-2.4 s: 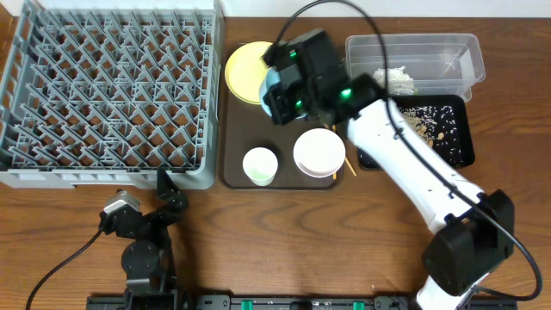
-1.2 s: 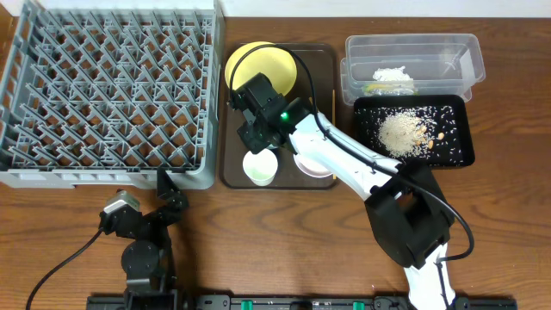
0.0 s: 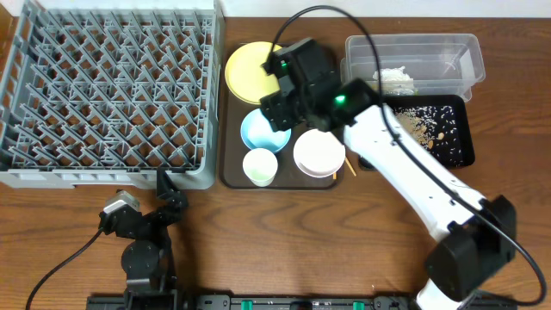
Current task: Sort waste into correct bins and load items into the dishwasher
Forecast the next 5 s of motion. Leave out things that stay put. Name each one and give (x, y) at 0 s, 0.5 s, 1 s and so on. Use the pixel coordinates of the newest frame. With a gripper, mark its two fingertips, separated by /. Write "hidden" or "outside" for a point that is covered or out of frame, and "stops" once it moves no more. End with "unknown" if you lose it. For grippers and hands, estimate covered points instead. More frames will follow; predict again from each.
robot's right gripper: (264, 109)/(290, 97) (283, 108)/(310, 98) (284, 111)/(311, 101) (285, 112)/(311, 102) (287, 116)/(313, 106) (287, 116)/(313, 106) (287, 116)/(313, 107) (287, 116)/(313, 107) (288, 118)/(314, 108) (290, 123)/(317, 113) (290, 125)/(320, 115)

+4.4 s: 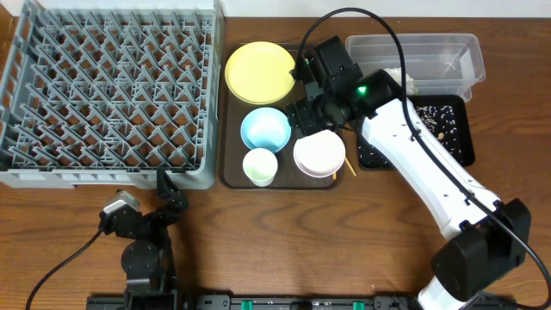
white cup: (260, 166) (260, 166) (260, 166) (260, 166) (260, 166) (260, 167) (255, 168) (257, 164) (273, 117) (271, 100) (260, 107)
robot's left gripper: (118, 186)/(159, 167) (118, 185)/(159, 167) (103, 154)/(155, 145) (139, 134)/(190, 139) (150, 110)/(200, 114) (148, 106)/(199, 111) (149, 109)/(200, 113) (149, 110)/(200, 113) (181, 118)/(218, 109) (241, 114)/(252, 100) (248, 119)/(254, 104)
robot's right gripper: (289, 122)/(317, 112) (290, 126)/(319, 116) (299, 108)/(339, 96) (319, 99)/(357, 87) (278, 120)/(306, 112) (261, 156)/(274, 153) (265, 165)/(268, 164) (269, 163)/(269, 163) (291, 113)/(291, 113) (287, 92)/(287, 92) (274, 98)/(274, 98)

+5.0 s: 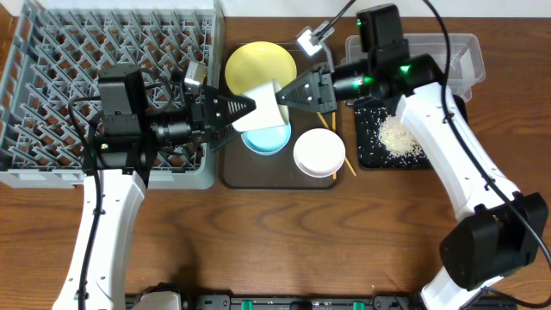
light blue bowl: (266, 130) (266, 130) (266, 130) (264, 126) (261, 123) (261, 130) (260, 138) stops
white cup: (260, 107) (254, 105) (253, 92) (257, 78) (260, 82) (260, 77) (261, 72) (262, 70) (262, 70) (262, 70) hidden
robot's left gripper: (248, 119)/(254, 104) (250, 120)/(253, 109) (249, 113)/(252, 105) (247, 99)/(252, 96) (247, 99)/(252, 96) (242, 92)/(250, 89) (212, 108)/(235, 98) (214, 75)/(251, 72) (182, 71)/(221, 65) (166, 92)/(207, 85) (166, 103)/(207, 96)
robot's right gripper: (274, 98)/(274, 98) (261, 97)/(261, 97) (261, 100)/(262, 99) (257, 103)/(259, 102) (259, 104)/(261, 103) (272, 104)/(285, 101) (283, 101)/(308, 97) (294, 91)/(325, 87) (295, 55)/(328, 51) (263, 39)/(297, 34) (248, 58)/(279, 51)

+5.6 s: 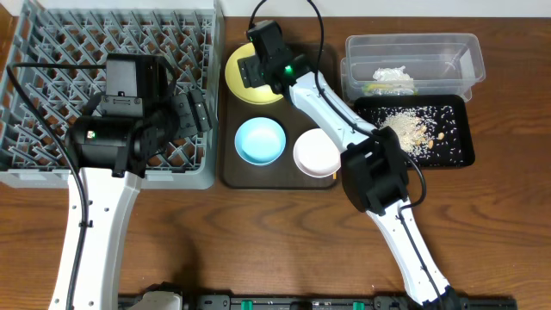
light blue bowl: (260, 141) (260, 141) (260, 141) (260, 141) (260, 142) (260, 143) (260, 144) hidden hidden (261, 123) (261, 123)
white cup: hidden hidden (261, 79) (272, 120) (271, 129) (270, 137) (269, 146) (267, 166) (267, 174) (268, 165) (260, 168)
robot's left gripper: (166, 107)/(208, 99) (167, 107)/(208, 100) (168, 108)/(209, 100) (170, 107)/(210, 99) (161, 110)/(201, 100) (164, 112)/(204, 103) (164, 111)/(204, 103) (140, 111)/(182, 100) (124, 113)/(164, 99) stops
robot's right gripper: (242, 68)/(270, 61) (247, 70)/(268, 64) (247, 69)/(270, 64) (255, 113)/(278, 106) (251, 139)/(272, 127) (244, 140)/(264, 128) (251, 141)/(271, 127) (242, 174)/(259, 155) (251, 175)/(266, 156) (253, 172)/(274, 143) (253, 153)/(272, 144)

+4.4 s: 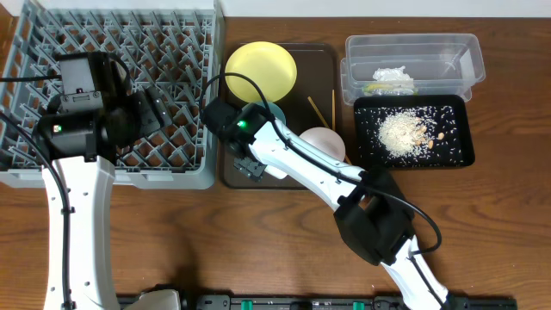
white cup: (269, 164) (262, 169) (253, 164) (244, 160) (242, 159) stops
robot's right gripper: (255, 168)/(274, 140) (250, 157)/(271, 145) (257, 185)/(272, 180) (255, 176)/(255, 176) (255, 182)/(267, 179) (234, 185)/(251, 173) (246, 181)/(256, 164) (251, 176)/(262, 165) (248, 167)/(256, 169) (248, 167)/(257, 173) (251, 154)/(261, 160)

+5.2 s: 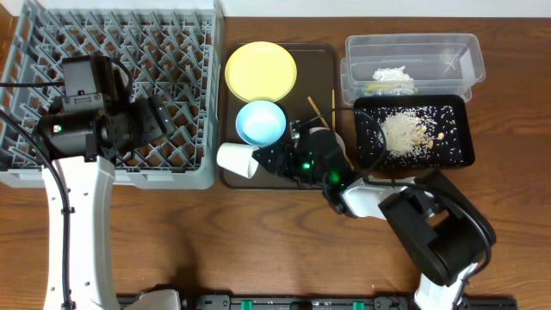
white cup: (238, 159) (238, 162) (238, 171) (240, 167) (250, 145) (260, 123) (264, 110) (259, 110) (253, 110) stops
robot's left gripper: (128, 124)/(168, 109) (128, 124)/(168, 109) (128, 124)/(168, 109) (129, 124)/(168, 109) (181, 110)/(216, 100) (223, 104)/(236, 98) (232, 102)/(237, 97) (245, 109)/(251, 105) stops
robot's right gripper: (251, 155)/(261, 160) (237, 141)/(243, 144) (230, 159)/(234, 160) (230, 165)/(230, 165) (273, 105)/(273, 105) (267, 118)/(267, 118) (270, 119)/(270, 119) (267, 108)/(267, 108) (254, 120)/(254, 120) (254, 119)/(254, 119) (257, 124)/(251, 112)

